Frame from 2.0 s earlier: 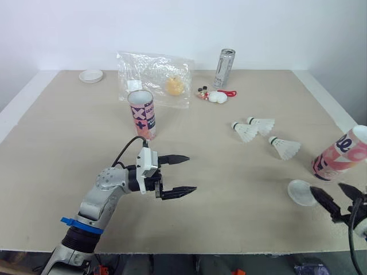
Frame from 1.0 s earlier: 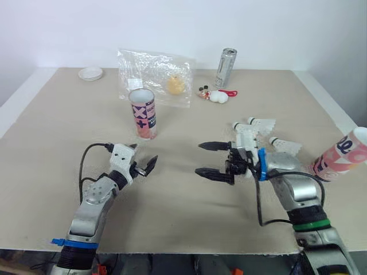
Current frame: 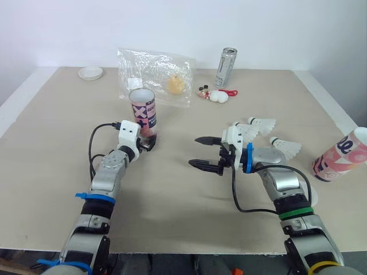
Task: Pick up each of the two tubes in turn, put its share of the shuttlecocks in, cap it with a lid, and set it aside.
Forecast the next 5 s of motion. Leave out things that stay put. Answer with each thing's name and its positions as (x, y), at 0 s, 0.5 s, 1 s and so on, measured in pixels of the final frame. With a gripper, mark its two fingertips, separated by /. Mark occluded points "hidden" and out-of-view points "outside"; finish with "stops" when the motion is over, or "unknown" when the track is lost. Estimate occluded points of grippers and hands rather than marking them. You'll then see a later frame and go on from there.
pink and navy shuttlecock tube: (143, 115) (145, 116) (147, 118) (149, 119) (176, 148) (182, 156) (183, 160) (184, 163) (186, 163) (186, 161) (185, 160)
white shuttlecock: (245, 131) (245, 131) (245, 131) (245, 131) (245, 131) (245, 131) (245, 131) (245, 131) (245, 131) (241, 129) (227, 133)
left gripper: (132, 131)/(155, 135) (133, 130)/(156, 136) (134, 129)/(156, 137) (135, 127)/(156, 137) (162, 149)/(168, 167) (167, 156)/(170, 177) (167, 161)/(170, 181) (167, 165)/(170, 186) (169, 166)/(172, 187) stops
right gripper: (194, 140)/(188, 162) (196, 140)/(189, 162) (198, 140)/(190, 162) (200, 140)/(191, 163) (207, 149)/(200, 176) (220, 146)/(210, 168) (235, 140)/(220, 154) (250, 135)/(230, 141) (249, 129)/(228, 134) (239, 126)/(228, 129) (226, 130)/(223, 135)

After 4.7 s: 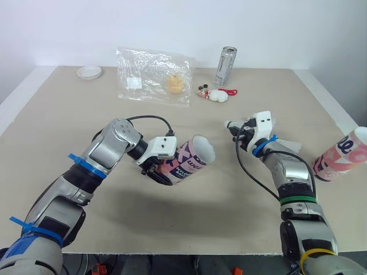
white shuttlecock: (238, 128) (219, 136) (200, 144) (199, 146) (197, 149) (196, 151) (195, 150) (194, 150) (195, 149) (197, 148) hidden
white shuttlecock: (285, 147) hidden hidden hidden hidden (285, 147) (285, 147) (285, 142) (276, 127) (221, 125) (207, 136)
right gripper: (234, 126)/(229, 127) (220, 133)/(219, 141) (207, 140)/(208, 155) (236, 144)/(229, 154) (266, 148)/(250, 154) (288, 150)/(266, 153) (283, 147)/(263, 148) (277, 141)/(270, 142) (267, 130)/(264, 132) (214, 136)/(213, 139) (204, 146)/(202, 148)

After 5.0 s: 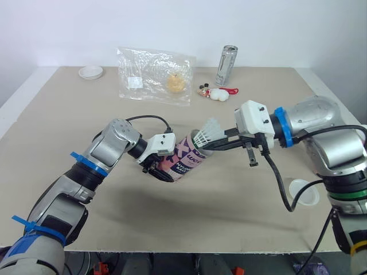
white shuttlecock: (207, 136) (204, 140) (200, 144) (197, 147) (197, 147) (196, 147) (197, 147) (197, 147) (197, 147) hidden hidden
white shuttlecock: hidden hidden hidden (261, 125) (261, 125) (261, 123) (250, 102) (216, 117) (203, 140) (197, 145) hidden
right gripper: (204, 146)/(202, 148) (230, 137)/(221, 140) (256, 129)/(241, 132) (276, 122)/(255, 125) (268, 124)/(252, 127) (253, 123)/(249, 125) (246, 105)/(243, 107) (221, 125)/(219, 128) (209, 138)/(210, 152) (209, 120)/(212, 140) (201, 130)/(202, 138)

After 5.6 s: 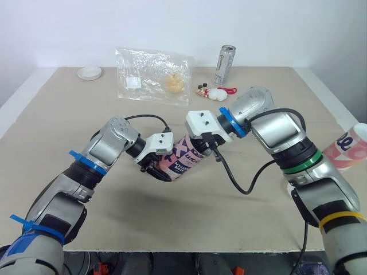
pink and navy shuttlecock tube: (184, 155) (183, 155) (183, 155) (186, 152) (188, 154) (192, 158) (194, 158) (195, 158) (196, 158) stops
translucent white round lid: (303, 192) (303, 192) (303, 192) (303, 192) (303, 192) (303, 192) (303, 192) (303, 192) (302, 190) (290, 174) (239, 128)
left gripper: (169, 160)/(172, 181) (168, 160)/(171, 181) (169, 160)/(171, 181) (177, 158)/(181, 178) (186, 159)/(192, 178) (192, 161)/(199, 180) (195, 162)/(202, 180) (197, 162)/(204, 180) (197, 161)/(204, 180) stops
right gripper: (182, 155)/(184, 158) (180, 155)/(182, 158) (195, 141)/(196, 144) (214, 126)/(214, 128) (232, 133)/(229, 137) (266, 164)/(259, 178) (290, 182)/(280, 201) (297, 187)/(286, 204) (294, 189)/(286, 202) (285, 181)/(282, 184) (242, 136)/(241, 141)

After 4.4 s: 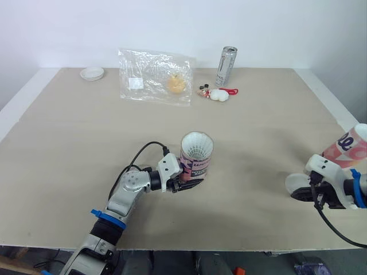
translucent white round lid: (299, 186) (252, 126) (213, 132) (202, 140) (200, 142) (199, 142) (198, 142) (198, 142) stops
right gripper: (292, 193)/(290, 195) (253, 135)/(252, 139) (219, 141)/(220, 146) (210, 149)/(211, 154) (208, 152)/(210, 157) (206, 149)/(209, 156) (203, 143)/(212, 157) (196, 126)/(198, 132) (189, 135)/(190, 139) (189, 141)/(190, 145) (187, 142)/(188, 146)

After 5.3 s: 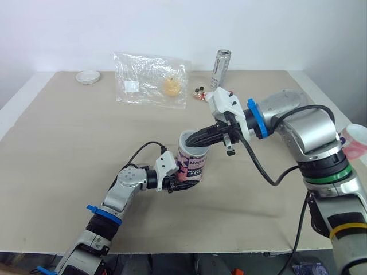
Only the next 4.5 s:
pink and navy shuttlecock tube: (192, 158) (189, 158) (190, 159) (191, 159) (192, 159) (192, 160) (193, 161) (192, 161) (188, 164) (184, 166)
translucent white round lid: (194, 144) (191, 143) (192, 144) (193, 144) (194, 145) (195, 146) (196, 146) (195, 147) (190, 150) (185, 152)
left gripper: (193, 163)/(199, 182) (190, 162)/(197, 181) (191, 162)/(198, 181) (192, 163)/(198, 182) (191, 163)/(198, 183) (188, 163)/(194, 186) (181, 162)/(187, 188) (172, 161)/(179, 187) (168, 164)/(175, 191) (164, 166)/(171, 194)
right gripper: (185, 142)/(186, 146) (182, 142)/(183, 146) (183, 139)/(183, 143) (183, 136)/(184, 140) (186, 137)/(187, 142) (204, 150)/(204, 167) (210, 161)/(208, 186) (200, 165)/(197, 190) (193, 165)/(188, 192) (186, 166)/(180, 194)

